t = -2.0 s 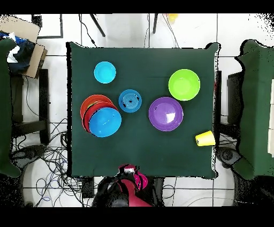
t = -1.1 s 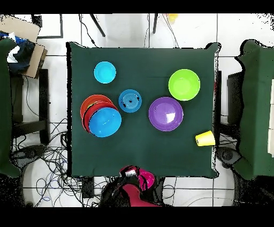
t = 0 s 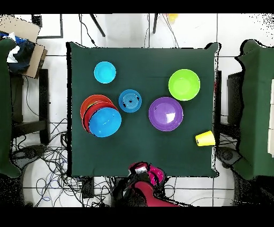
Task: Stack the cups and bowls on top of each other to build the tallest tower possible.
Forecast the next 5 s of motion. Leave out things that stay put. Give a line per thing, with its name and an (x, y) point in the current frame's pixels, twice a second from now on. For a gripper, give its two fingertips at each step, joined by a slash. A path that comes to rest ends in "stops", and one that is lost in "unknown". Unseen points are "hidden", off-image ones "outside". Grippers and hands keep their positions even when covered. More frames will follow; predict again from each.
pink cup: (154, 176) (141, 179) (134, 176) (130, 170) (123, 160) (121, 152) (122, 146) (117, 140) (113, 139) (111, 134) (113, 128)
gripper: (147, 163)/(147, 163) (134, 167)/(134, 167) (125, 165)/(125, 165) (122, 159)/(122, 159) (117, 149)/(117, 149) (115, 141)/(115, 141) (117, 134)/(117, 134) (112, 127)/(112, 127) (108, 126)/(108, 126) (106, 120)/(106, 120) (110, 115)/(110, 115)

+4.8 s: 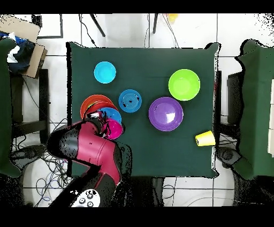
pink cup: (112, 129) (115, 126) (115, 123) (113, 120) (112, 118) (112, 117) (112, 118) (113, 116) (114, 115) stops
gripper: (108, 116)/(108, 116) (113, 114)/(113, 114) (113, 111)/(113, 111) (110, 106)/(110, 106) (109, 105)/(109, 105) (108, 104)/(108, 104) (109, 104)/(109, 104) (109, 103)/(109, 103) (111, 102)/(111, 102) stops

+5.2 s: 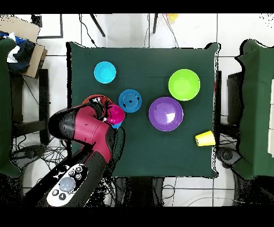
pink cup: (114, 114) (112, 113) (111, 113) (112, 115) (113, 122) (113, 126) (111, 126) stops
gripper: (111, 101)/(111, 101) (109, 99)/(109, 99) (108, 99)/(108, 99) (109, 101)/(109, 101) (110, 109)/(110, 109) (111, 112)/(111, 112) (107, 113)/(107, 113) stops

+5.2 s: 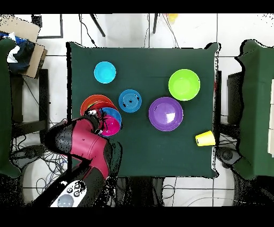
pink cup: (110, 126) (115, 125) (120, 125) (122, 125) (116, 122) (109, 119) stops
gripper: (107, 113)/(107, 113) (113, 113)/(113, 113) (120, 112)/(120, 112) (120, 112)/(120, 112) (111, 109)/(111, 109) (106, 106)/(106, 106) (105, 107)/(105, 107) (104, 107)/(104, 107) (104, 106)/(104, 106) stops

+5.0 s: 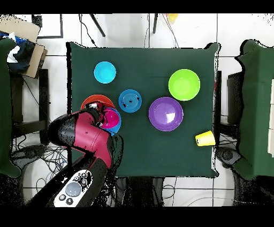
gripper: (106, 106)/(106, 106) (106, 106)/(106, 106) (106, 106)/(106, 106) (106, 103)/(107, 109) (105, 102)/(108, 110) (105, 102)/(107, 110) (105, 101)/(107, 110) (106, 101)/(108, 110) (108, 101)/(110, 110) stops

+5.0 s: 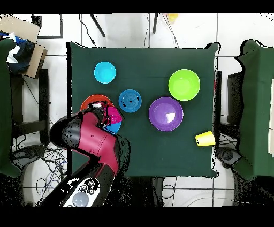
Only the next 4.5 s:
pink cup: (113, 115) (113, 115) (112, 116) (108, 123) (105, 124) stops
gripper: (109, 101)/(111, 110) (109, 102)/(111, 110) (109, 102)/(111, 110) (99, 111)/(101, 120) (89, 115)/(91, 124) (89, 114)/(91, 124) (89, 114)/(91, 124) (89, 115)/(91, 124) (90, 122)/(92, 132) (99, 132)/(101, 142)

